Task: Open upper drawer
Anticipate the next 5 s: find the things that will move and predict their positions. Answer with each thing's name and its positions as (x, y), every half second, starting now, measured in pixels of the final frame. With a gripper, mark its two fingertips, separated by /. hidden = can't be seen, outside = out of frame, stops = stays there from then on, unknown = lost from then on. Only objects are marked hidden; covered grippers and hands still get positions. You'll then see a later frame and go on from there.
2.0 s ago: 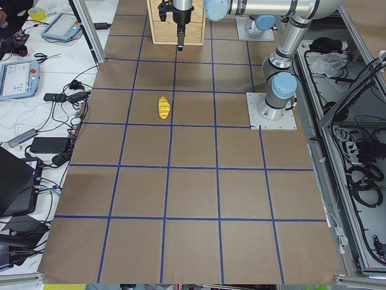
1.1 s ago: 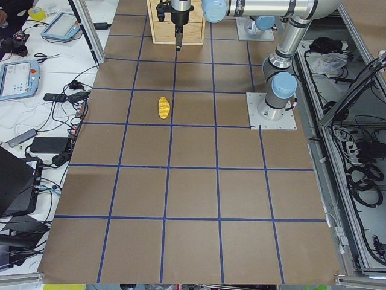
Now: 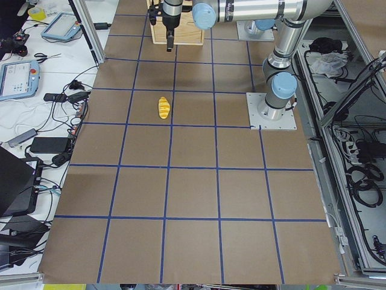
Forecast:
black gripper: (169, 51)/(169, 49) (169, 39)/(169, 37) (169, 28)/(169, 26) (171, 24)/(171, 22) (174, 23)/(174, 21) (177, 23)/(177, 21) (177, 25)/(177, 23) (177, 27)/(177, 24) (176, 28)/(176, 26) stops

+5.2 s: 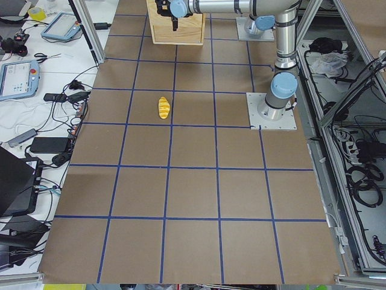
wooden drawer with black handle: (176, 7) (174, 10) (174, 13) (173, 14) (173, 16) stops
black gripper: (175, 31)/(175, 28) (173, 34)/(173, 31) (173, 36)/(173, 34) (173, 38)/(173, 35) (173, 39)/(173, 37) (173, 39)/(173, 37) (173, 38)/(173, 35) (173, 36)/(173, 34) (171, 39)/(171, 37) (169, 45)/(169, 42) (168, 50)/(168, 47)

